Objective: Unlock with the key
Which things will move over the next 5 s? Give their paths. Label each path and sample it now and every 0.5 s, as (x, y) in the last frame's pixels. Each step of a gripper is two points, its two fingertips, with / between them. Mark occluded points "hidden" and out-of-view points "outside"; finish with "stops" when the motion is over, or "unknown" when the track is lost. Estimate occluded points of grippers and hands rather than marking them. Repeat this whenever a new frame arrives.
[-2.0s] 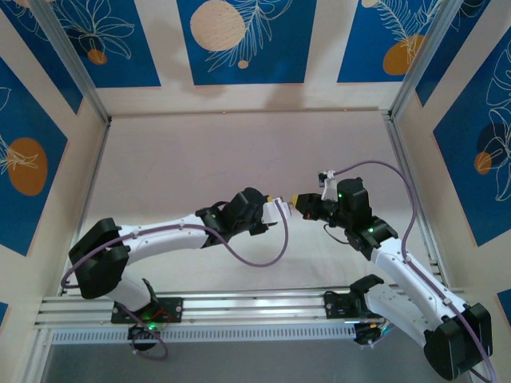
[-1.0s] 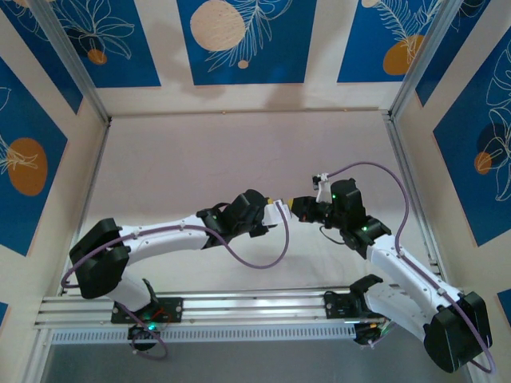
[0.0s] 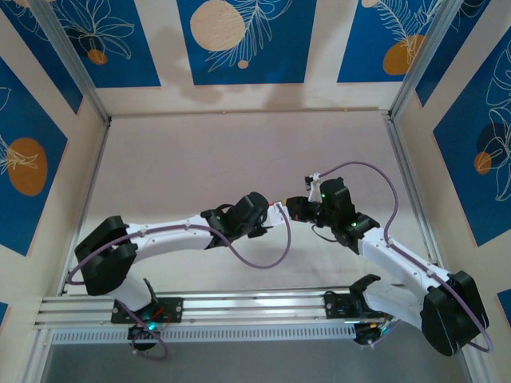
red padlock: hidden hidden hidden hidden (262, 215) (270, 212) (277, 208) (279, 208) (279, 210) stops
robot's left gripper: (268, 207)/(271, 216) (267, 210)/(270, 220) (268, 212)/(271, 222) (265, 214)/(269, 223) (262, 215)/(267, 224) (269, 215)/(273, 224) (282, 206)/(286, 216) (282, 209)/(286, 218) (281, 212)/(285, 221) stops
robot's right gripper: (283, 204)/(284, 204) (281, 206)/(282, 206) (278, 209)/(278, 209) (274, 210)/(274, 210) (270, 210)/(271, 210) (270, 211)/(273, 211) (284, 206)/(292, 205) (293, 207)/(302, 207) (294, 206)/(298, 206) (293, 206)/(295, 206) (290, 206)/(291, 206)

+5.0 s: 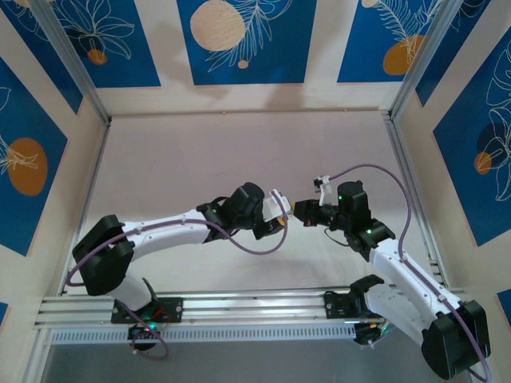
red padlock: (277, 212) (276, 213) hidden hidden (259, 200) (259, 201) (265, 204) stops
small silver key: (291, 211) hidden hidden (288, 199) (273, 203) (273, 206) (279, 211) stops
robot's left gripper: (280, 214)/(284, 223) (279, 214)/(283, 223) (283, 209)/(286, 218) (270, 202)/(273, 212) (260, 197)/(262, 206) (262, 198)/(261, 204) (269, 204)/(267, 209) stops
robot's right gripper: (290, 206)/(291, 206) (287, 208)/(287, 208) (289, 207)/(295, 206) (303, 192)/(311, 192) (299, 192)/(308, 194) (292, 192)/(300, 193) (285, 202)/(292, 203) (281, 206)/(287, 205) (280, 208)/(285, 208) (280, 210)/(284, 209) (279, 208)/(281, 208)

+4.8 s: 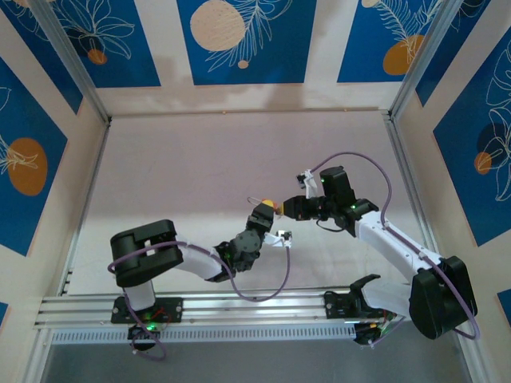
red padlock: (266, 205) (264, 204) (263, 203) (264, 203) (268, 201) (274, 198) (274, 198) (272, 199) (272, 199) (270, 201) (279, 211)
small silver key: (279, 211) (277, 211) (276, 211) (278, 209) (282, 206) hidden hidden hidden hidden (283, 202) (286, 204)
robot's left gripper: (270, 203)/(268, 208) (267, 203)/(265, 208) (267, 202)/(265, 207) (267, 202)/(265, 207) (271, 198)/(272, 203) (279, 196)/(279, 201) (278, 196)/(279, 201) (277, 196)/(277, 201) (275, 196)/(276, 201) (277, 197)/(278, 206) (273, 201)/(274, 211)
robot's right gripper: (280, 209)/(282, 208) (278, 208)/(280, 208) (277, 207)/(279, 207) (277, 207)/(279, 207) (283, 200)/(290, 206) (283, 198)/(287, 206) (282, 197)/(285, 204) (280, 196)/(283, 202) (280, 196)/(282, 201) (282, 198)/(285, 202) (287, 197)/(288, 201)

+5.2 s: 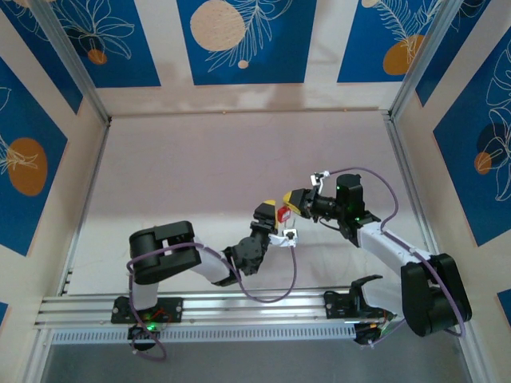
red padlock: (285, 217) (282, 217) (279, 220) (276, 232) (276, 233) hidden hidden hidden hidden (279, 207) (274, 210)
small silver key: (287, 206) (289, 212) (290, 217) hidden hidden hidden (253, 236) hidden hidden hidden hidden
robot's left gripper: (273, 202)/(274, 211) (269, 205)/(272, 217) (268, 216)/(273, 229) (246, 196)/(259, 209) (236, 188)/(249, 203) (268, 212)/(271, 233) (270, 224)/(271, 242) (271, 231)/(271, 239) (267, 220)/(269, 228) (270, 209)/(273, 217) (268, 210)/(272, 218)
robot's right gripper: (284, 198)/(286, 201) (283, 195)/(285, 198) (283, 187)/(284, 190) (285, 191)/(291, 196) (291, 211)/(300, 214) (309, 205)/(320, 211) (311, 208)/(322, 214) (312, 208)/(322, 215) (310, 210)/(319, 215) (289, 208)/(298, 212) (287, 204)/(297, 208)

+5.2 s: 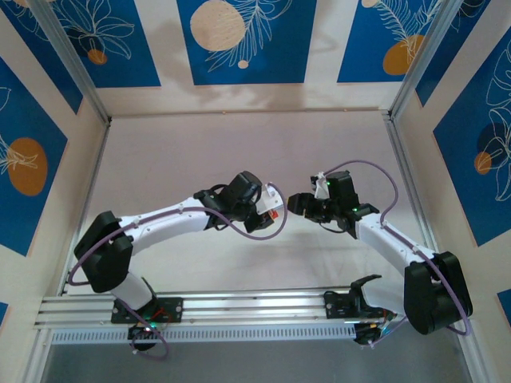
red padlock: (273, 210) (271, 210) hidden hidden hidden hidden hidden (267, 223) hidden hidden hidden
robot's left gripper: (268, 211)/(271, 219) (268, 211)/(271, 219) (261, 220)/(264, 227) (259, 203)/(262, 210) (256, 203)/(259, 211) (260, 216)/(263, 223) (262, 221)/(265, 232) (257, 203)/(265, 227) (191, 175)/(219, 188) (141, 186)/(175, 185) (140, 187)/(175, 185)
robot's right gripper: (287, 204)/(297, 208) (289, 201)/(299, 204) (296, 201)/(305, 206) (302, 201)/(312, 207) (314, 200)/(324, 207) (314, 202)/(324, 209) (316, 200)/(325, 207) (312, 206)/(322, 212) (271, 219)/(285, 217) (259, 228)/(273, 223) (259, 220)/(271, 217)

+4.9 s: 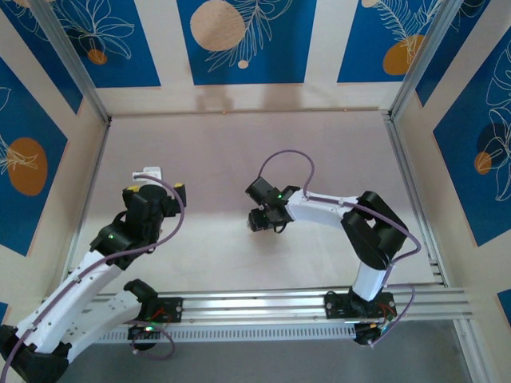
red padlock: hidden (272, 202) (273, 188) stops
small silver key: (248, 224) (256, 203) (257, 189) stops
brass padlock: hidden hidden (153, 235) (153, 235) (154, 235) (156, 235) (158, 234) (160, 233) (174, 234) (206, 235) (239, 236)
robot's left gripper: (140, 187)/(175, 185) (144, 188)/(178, 186) (124, 211)/(152, 196) (143, 224)/(168, 210) (150, 229)/(173, 213) (153, 233)/(175, 219) (151, 234)/(165, 225) (153, 232)/(161, 228) (165, 223)/(172, 221) (222, 209)/(229, 211) (259, 229)/(266, 235)
robot's right gripper: (257, 223)/(271, 220) (263, 202)/(276, 201) (263, 188)/(279, 187) (263, 175)/(281, 173) (278, 197)/(295, 197) (279, 197)/(296, 197) (280, 195)/(296, 195) (284, 194)/(299, 194) (284, 195)/(299, 195) (298, 198)/(314, 202) (318, 194)/(333, 201)

